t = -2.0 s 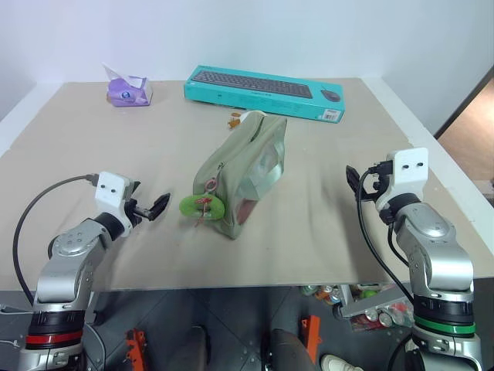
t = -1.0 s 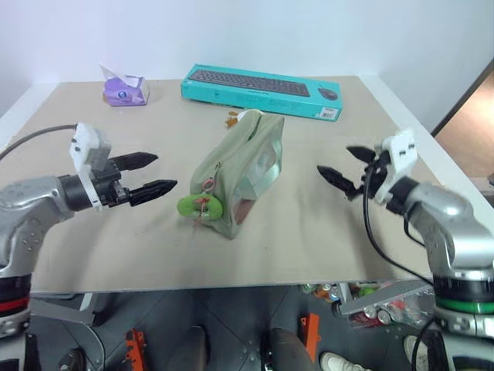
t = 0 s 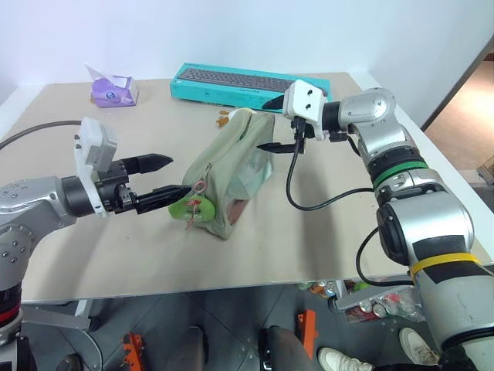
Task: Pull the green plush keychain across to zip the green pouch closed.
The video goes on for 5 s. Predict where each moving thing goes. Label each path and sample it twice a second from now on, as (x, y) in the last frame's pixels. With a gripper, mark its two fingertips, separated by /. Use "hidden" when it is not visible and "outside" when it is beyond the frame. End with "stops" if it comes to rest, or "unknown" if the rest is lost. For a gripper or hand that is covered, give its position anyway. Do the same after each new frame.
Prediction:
green zipper pouch: (230, 172) (228, 172) (228, 172) (224, 170) (228, 160) (245, 165) (252, 166) (251, 166) (251, 166) (254, 165) (260, 170)
green plush keychain: (192, 207) (190, 207) (190, 207) (179, 199) (178, 184) (188, 175) (189, 172) (185, 169) (186, 166) (191, 155) (193, 159)
left gripper: (173, 160)/(192, 188) (168, 153)/(188, 179) (168, 151)/(188, 176) (172, 149)/(193, 174) (168, 143)/(190, 164) (172, 139)/(193, 162) (180, 142)/(199, 165) (198, 152)/(212, 184) (200, 152)/(214, 184) (198, 152)/(212, 182) (178, 146)/(196, 169)
right gripper: (262, 107)/(256, 147) (257, 115)/(256, 154) (259, 117)/(257, 142) (259, 128)/(257, 135) (270, 124)/(268, 130) (291, 142)/(289, 148) (292, 114)/(281, 148) (320, 129)/(308, 156) (306, 131)/(295, 150) (313, 140)/(303, 148) (319, 149)/(310, 158)

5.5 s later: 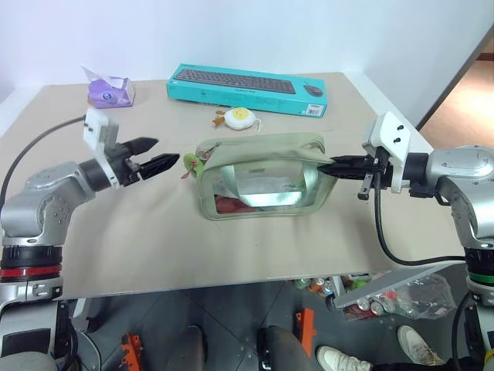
green plush keychain: (195, 163) (197, 163) (198, 162) (203, 146) (222, 127) (257, 131) (257, 143) (239, 162) (243, 169) (243, 168) (249, 168)
left gripper: (159, 141)/(180, 155) (176, 151)/(192, 170) (195, 151)/(205, 172) (197, 140)/(198, 146) (216, 119)/(218, 125) (252, 123)/(254, 128) (247, 128)/(259, 154) (218, 137)/(225, 165) (198, 153)/(213, 175) (216, 152)/(220, 157) (219, 155)/(222, 158)
right gripper: (326, 159)/(317, 168) (327, 158)/(319, 168) (329, 158)/(320, 168) (331, 158)/(322, 167) (330, 158)/(322, 168) (330, 158)/(322, 167) (330, 158)/(322, 167) (328, 156)/(320, 165) (326, 156)/(317, 165) (326, 156)/(317, 165) (343, 117)/(323, 147)

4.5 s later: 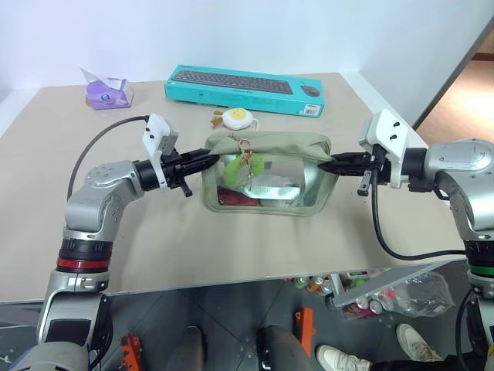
green plush keychain: (243, 168) (249, 168) (252, 171) (249, 170) (239, 175) (243, 164) (270, 135) (287, 136) (318, 132) (357, 129) (347, 159)
left gripper: (216, 152)/(220, 157) (219, 155)/(222, 158) (222, 159)/(225, 163) (221, 159)/(224, 162) (224, 159)/(227, 162) (224, 157)/(227, 159) (226, 157)/(229, 160) (225, 156)/(228, 159) (222, 154)/(226, 157) (220, 152)/(224, 155) (216, 152)/(225, 157)
right gripper: (326, 156)/(317, 165) (343, 117)/(323, 147) (279, 153)/(261, 185) (268, 160)/(249, 185) (257, 164)/(249, 171) (263, 152)/(256, 158) (291, 117)/(284, 125) (304, 115)/(297, 123) (336, 114)/(329, 121) (377, 114)/(370, 120) (369, 138)/(358, 146)

